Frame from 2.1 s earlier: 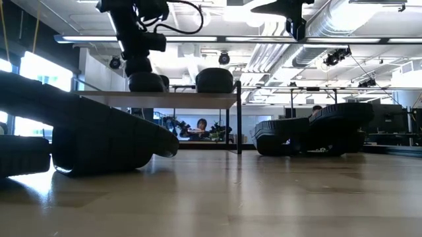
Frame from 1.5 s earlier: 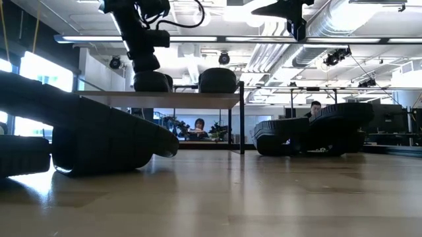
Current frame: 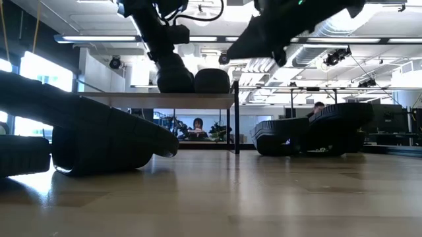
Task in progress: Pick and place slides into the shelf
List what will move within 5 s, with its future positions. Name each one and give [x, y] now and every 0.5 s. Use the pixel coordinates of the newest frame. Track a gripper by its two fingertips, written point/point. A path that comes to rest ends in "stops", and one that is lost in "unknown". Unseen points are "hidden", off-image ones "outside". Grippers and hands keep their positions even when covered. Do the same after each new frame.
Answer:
robot's left gripper: [174, 69]/[174, 70] [173, 71]/[174, 72] [171, 68]/[173, 72] [174, 66]/[176, 70] [172, 65]/[176, 71] [170, 55]/[177, 63] [170, 23]/[175, 23] outside outside outside outside
robot's right gripper: [227, 56]/[228, 58] [223, 75]/[223, 75] [224, 80]/[224, 80] [223, 81]/[223, 81] [222, 80]/[223, 81] [219, 78]/[222, 81] [221, 42]/[221, 49] outside outside outside [309, 62]/[309, 64]

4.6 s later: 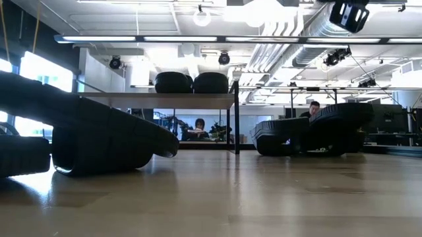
black slide sandal: [282, 136] [282, 136] [282, 136] [282, 136] [282, 136] [281, 135] [280, 131] [281, 103] [279, 65] [274, 24] [293, 14]
robot's left gripper: outside outside [60, 15]/[49, 2] [62, 41]/[51, 34] [65, 44]/[56, 40] [71, 44]/[63, 39] [72, 43]/[64, 39] [74, 42]/[67, 38] [86, 37]/[81, 33] [110, 21]/[109, 13] [117, 10]/outside
robot's right gripper: outside [308, 68]/[307, 68] [308, 78]/[303, 77] [306, 102]/[290, 90] [303, 124]/[290, 107] [296, 133]/[287, 115] [288, 126]/[286, 117] [285, 83]/[285, 79] [288, 12]/[291, 11] outside outside

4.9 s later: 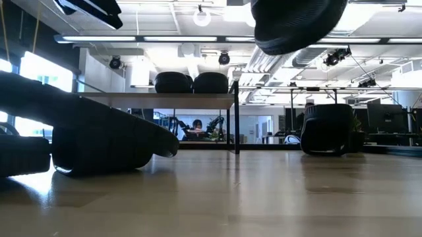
black slide sandal: [299, 8] [271, 40] [243, 71] [237, 108] [246, 131] [253, 140] [254, 141] [255, 142] stops
black slide sandal: [76, 124] [76, 124] [76, 124] [76, 124] [76, 124] [75, 125] [75, 127] [74, 128] [67, 130] [61, 131] [64, 132]
black slide sandal: [18, 156] [18, 156] [18, 156] [18, 156] [18, 156] [18, 156] [18, 156] [18, 156] [11, 157] [3, 158] [2, 160]
robot's left gripper: [119, 11]/[117, 0] outside outside outside outside outside [43, 4]/outside [12, 67]/outside outside outside outside
robot's right gripper: outside outside [299, 15]/[302, 21] [288, 71]/[292, 76] [298, 94]/[318, 109] [329, 118]/[357, 130] [328, 93]/[343, 97] [323, 111]/[324, 111] [296, 138]/[296, 138] [308, 143]/[308, 143] [277, 125]/[277, 125]

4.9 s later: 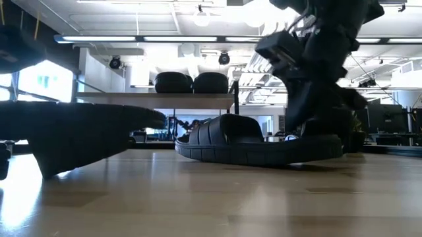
black slide sandal: [63, 132] [65, 131] [69, 128] [70, 127] [70, 128] [68, 132] [56, 137] [53, 130] [58, 130] stops
robot's left gripper: outside outside outside outside [117, 15]/outside [69, 91]/[44, 79] [6, 100]/outside outside outside [24, 47]/outside [37, 48]/outside
robot's right gripper: [287, 131]/[287, 131] [265, 87]/[265, 87] [309, 47]/[309, 47] [348, 78]/[348, 78] [333, 77]/[333, 77] [330, 76]/[330, 76] [340, 78]/[340, 78] [338, 78]/[337, 76] [341, 97]/[334, 86] [347, 121]/[341, 107] [334, 122]/[332, 108]

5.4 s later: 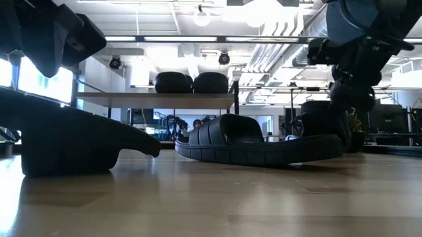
black slide sandal: [325, 127] [316, 100] [288, 53] [267, 24] hidden hidden hidden hidden hidden hidden hidden
robot's left gripper: [42, 49]/[4, 25] [53, 47]/[18, 25] [94, 14]/outside outside outside outside outside outside outside outside outside
robot's right gripper: [330, 116]/[331, 112] [314, 67]/[317, 66] outside outside outside outside outside outside outside outside outside

